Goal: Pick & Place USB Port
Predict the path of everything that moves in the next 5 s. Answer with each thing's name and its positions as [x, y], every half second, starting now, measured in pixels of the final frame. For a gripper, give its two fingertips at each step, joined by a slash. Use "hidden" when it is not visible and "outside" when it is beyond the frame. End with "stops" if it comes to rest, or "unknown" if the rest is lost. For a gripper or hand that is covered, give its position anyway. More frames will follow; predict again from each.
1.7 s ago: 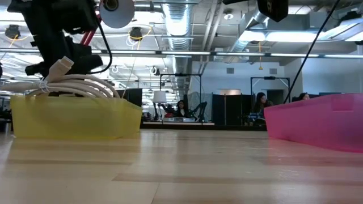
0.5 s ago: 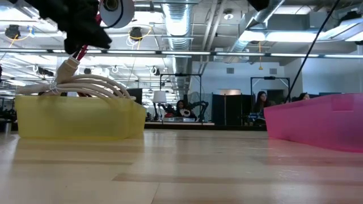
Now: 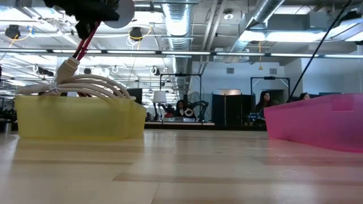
robot's left gripper: [119, 21]/[119, 19] outside outside outside outside outside outside outside outside outside outside

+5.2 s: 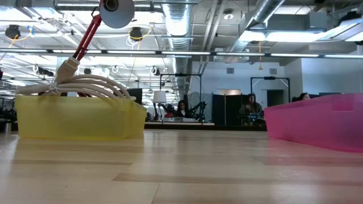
robot's left gripper: outside outside outside outside outside [84, 24]/[84, 24] [92, 50]/[92, 49] [96, 57]/[95, 57] stops
robot's right gripper: outside outside outside outside outside outside [295, 16]/[295, 16] [287, 39]/[287, 39] [286, 48]/[286, 48] stops

